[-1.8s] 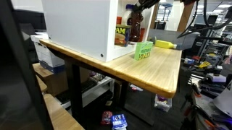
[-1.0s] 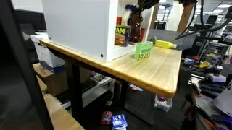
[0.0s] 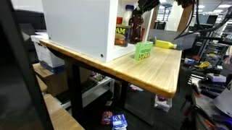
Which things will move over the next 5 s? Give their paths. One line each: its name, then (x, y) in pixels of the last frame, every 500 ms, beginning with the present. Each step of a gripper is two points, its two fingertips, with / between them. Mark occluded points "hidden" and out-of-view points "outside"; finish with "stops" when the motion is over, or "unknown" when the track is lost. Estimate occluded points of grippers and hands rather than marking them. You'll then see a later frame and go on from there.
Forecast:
gripper: (138, 15)/(134, 14) (137, 16)/(133, 15) (136, 16)/(132, 14) (134, 16)/(129, 14) (133, 16)/(129, 14) (133, 16)/(128, 14) (134, 14)/(127, 12) (137, 12)/(127, 8) (144, 14)/(137, 11) (151, 17)/(151, 15) (152, 25)/(159, 26)

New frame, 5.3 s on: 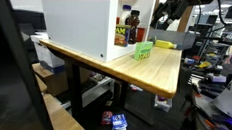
gripper: (152, 27)/(163, 30) (152, 33)/(169, 38) (147, 37)/(167, 43) (140, 39)/(159, 46) (137, 39)/(153, 45) (138, 40)/(155, 46) (141, 41)/(157, 46) (141, 41)/(156, 47) (138, 42)/(154, 47) (136, 42)/(152, 47) (140, 38)/(155, 43)

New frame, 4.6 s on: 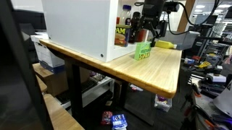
gripper: (136, 42)/(151, 47) (141, 37)/(157, 41) (145, 31)/(157, 33) (147, 26)/(154, 25) (147, 22)/(149, 17) (144, 18)/(142, 11) (141, 15)/(136, 6) (142, 17)/(136, 9) (142, 17)/(135, 10) (141, 19)/(135, 12) (138, 19)/(134, 15)

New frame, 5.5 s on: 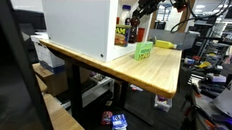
gripper: (137, 18)/(134, 15) (137, 17)/(134, 14) (137, 16)/(134, 14) (136, 15)/(133, 14) (136, 15)/(133, 14) (137, 15)/(133, 15) (139, 15)/(133, 15) (144, 20)/(139, 19) (148, 24)/(149, 23) (149, 27)/(155, 28) (147, 31)/(158, 34)

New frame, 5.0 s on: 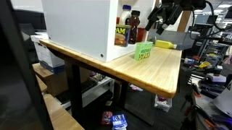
green vegetables box: (144, 51) (144, 51) (144, 51) (142, 51) (142, 47) (146, 44) (149, 38) (141, 30) (128, 26) (123, 31) (119, 35)
gripper: (147, 31)/(158, 34) (144, 38)/(159, 44) (141, 41)/(155, 47) (142, 44)/(149, 48) (143, 44)/(147, 46) (151, 42)/(154, 44) (154, 35)/(158, 35) (148, 29)/(149, 29) (136, 26)/(135, 25) (132, 32)/(130, 32) (125, 34)/(122, 34)

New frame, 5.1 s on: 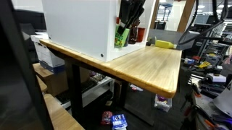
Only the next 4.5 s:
green vegetables box: (118, 36) (115, 37) stops
gripper: (123, 33)/(120, 33) (120, 33)/(116, 34) (124, 31)/(115, 32) (127, 28)/(114, 27) (127, 25)/(116, 21) (128, 22)/(122, 20) (127, 23)/(125, 22) (124, 22)/(124, 22) (124, 24)/(124, 24) (123, 25)/(122, 25)

